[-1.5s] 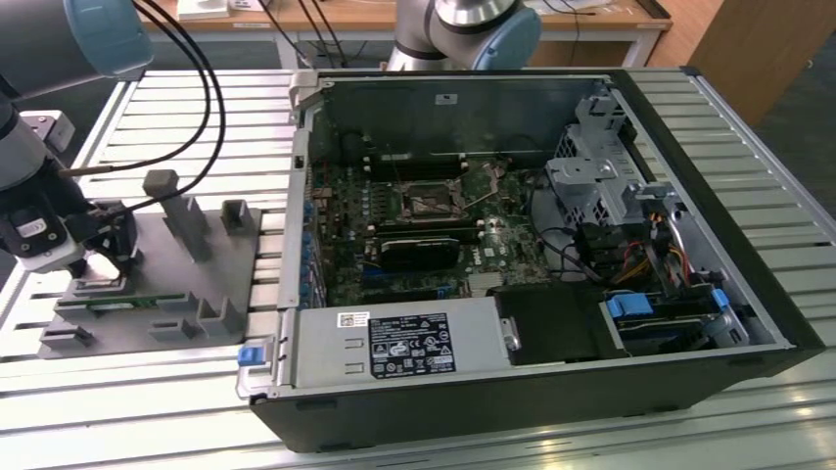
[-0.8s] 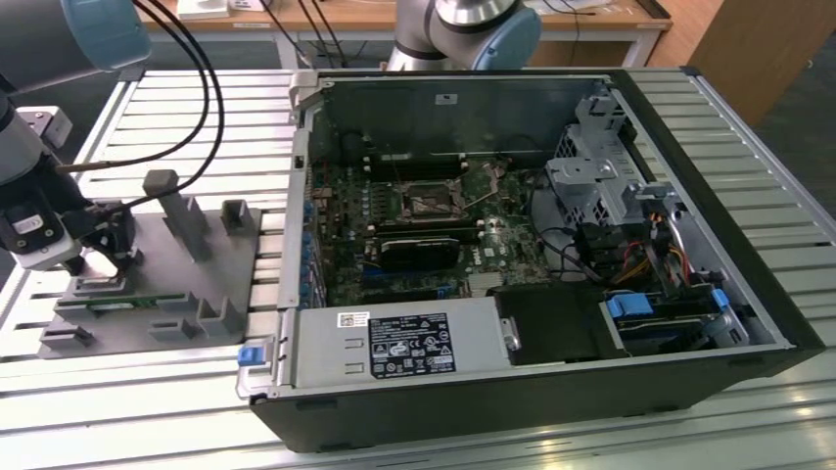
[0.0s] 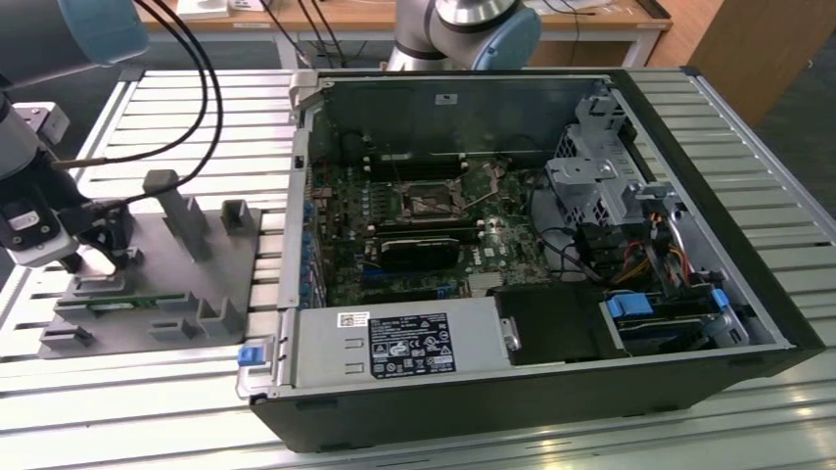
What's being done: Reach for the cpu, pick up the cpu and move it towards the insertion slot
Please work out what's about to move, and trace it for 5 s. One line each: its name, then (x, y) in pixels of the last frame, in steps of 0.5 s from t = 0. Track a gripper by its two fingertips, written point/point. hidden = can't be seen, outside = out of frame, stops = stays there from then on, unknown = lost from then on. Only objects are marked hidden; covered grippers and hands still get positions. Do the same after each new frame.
square silver CPU: (95, 262) (94, 261) (92, 259) (90, 257) (88, 255) (87, 254) (85, 252) (83, 251) (82, 249) (80, 245) (78, 242)
black two-finger gripper: (73, 269)/(123, 262) (71, 267)/(121, 261) (70, 266)/(119, 259) (68, 264)/(117, 258) (66, 263)/(116, 256) (64, 261)/(114, 255) (63, 259)/(113, 253) (61, 257)/(111, 252) (60, 255)/(109, 250) (57, 253)/(107, 247) (54, 250)/(105, 245)

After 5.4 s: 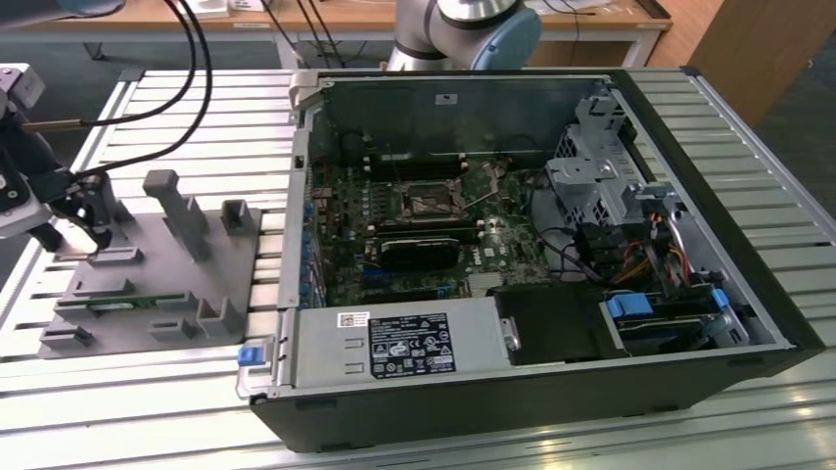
square silver CPU: (76, 240) (74, 237) (72, 235) (70, 233) (67, 229) (63, 225) (60, 220) (55, 214) (48, 206) (36, 192) (29, 183)
black two-finger gripper: (52, 248)/(103, 243) (51, 245)/(102, 240) (49, 243)/(100, 238) (45, 241)/(97, 235) (42, 237)/(94, 231) (40, 233)/(92, 228) (35, 228)/(88, 223) (29, 222)/(84, 216) (22, 214)/(77, 208) (9, 199)/(66, 193) (1, 183)/(54, 177)

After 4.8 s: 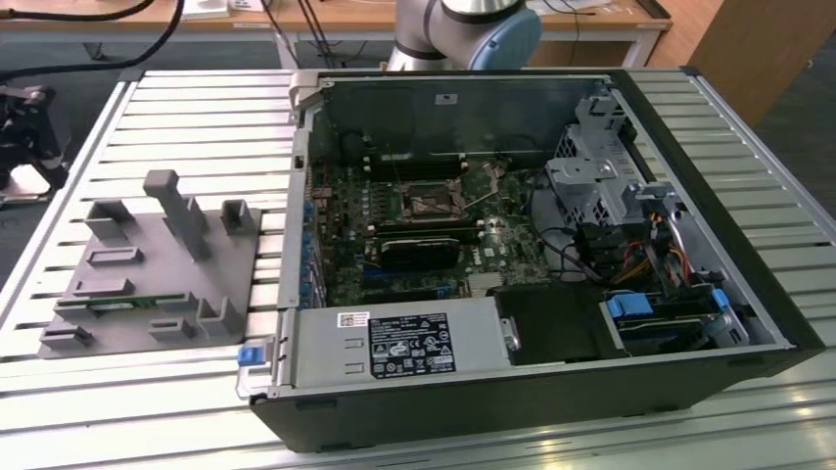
square silver CPU: (29, 183) hidden hidden hidden hidden hidden hidden hidden hidden (2, 90) (6, 89)
black two-finger gripper: (1, 189)/(59, 184) (1, 173)/(47, 167) (1, 156)/(34, 151) (0, 139)/(22, 134) (0, 127)/(18, 122) (0, 116)/(15, 111) (0, 106)/(13, 100) (0, 95)/(11, 90) (0, 94)/(18, 89) (0, 95)/(29, 90) (0, 95)/(41, 90)

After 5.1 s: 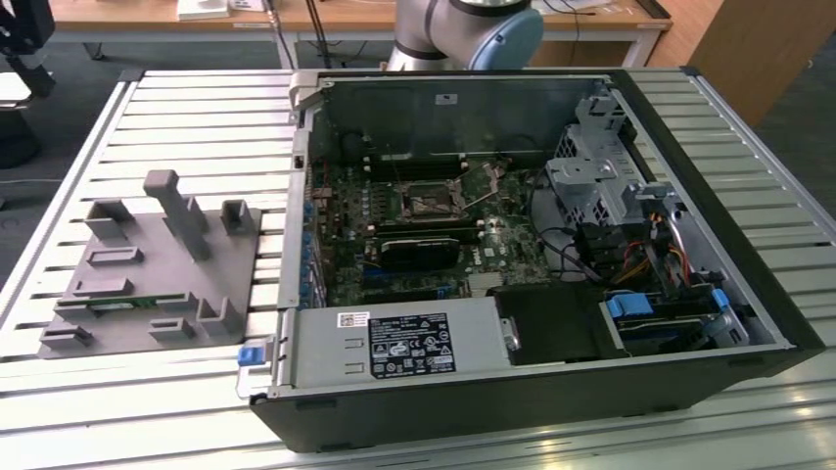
square silver CPU: (7, 89) (17, 87) (30, 87) (43, 87) (57, 86) (73, 85) (88, 84) (106, 82) (124, 80) (143, 77) (159, 75)
black two-finger gripper: (0, 95)/(43, 90) (1, 95)/(54, 90) (3, 94)/(67, 90) (14, 93)/(78, 89) (27, 92)/(91, 89) (42, 91)/(107, 87) (57, 90)/(123, 86) (75, 88)/(141, 85) (94, 86)/(159, 83) (113, 84)/(177, 81) (128, 82)/(192, 79)

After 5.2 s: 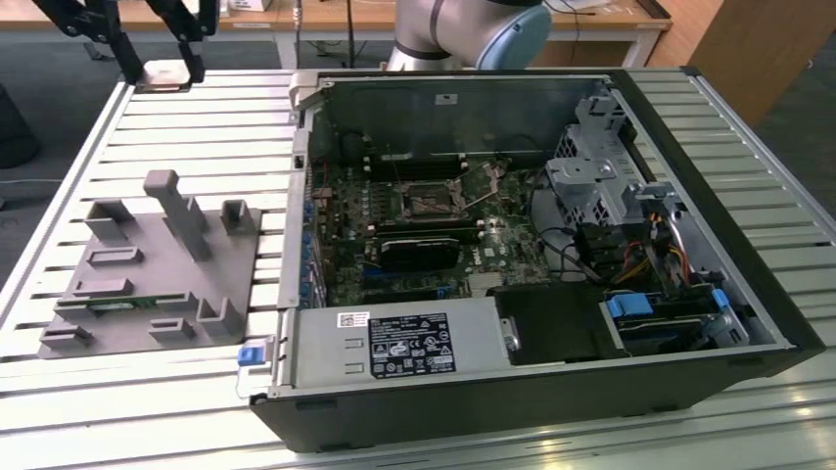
square silver CPU: (165, 74) (178, 72) (190, 70) (202, 67) (216, 63) (230, 59) (244, 56) (257, 52) (272, 47) (286, 44) (307, 43)
black two-finger gripper: (135, 81)/(197, 78) (148, 78)/(210, 76) (161, 76)/(222, 74) (174, 73)/(234, 70) (188, 69)/(247, 67) (202, 65)/(260, 63) (216, 61)/(273, 60) (229, 58)/(286, 56) (244, 54)/(299, 52) (260, 51)/(315, 50) (280, 49)/(334, 48)

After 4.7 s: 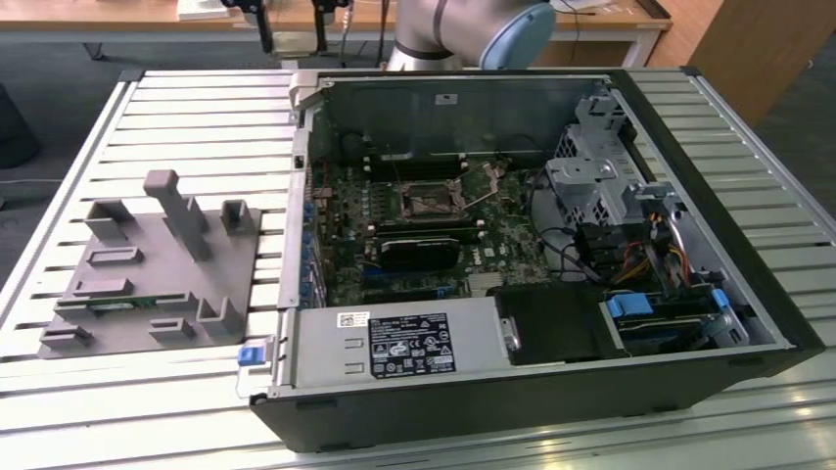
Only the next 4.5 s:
square silver CPU: (294, 43) (315, 42) (337, 42) (361, 42) (384, 42) (407, 42) (426, 42) (434, 42) (445, 42) (456, 42)
black two-finger gripper: (268, 50)/(321, 48) (289, 49)/(343, 47) (311, 48)/(364, 47) (334, 48)/(387, 47) (358, 48)/(410, 47) (381, 48)/(433, 48) (400, 48)/(452, 48) (409, 48)/(460, 47) (420, 48)/(471, 47) (433, 48)/(483, 47)

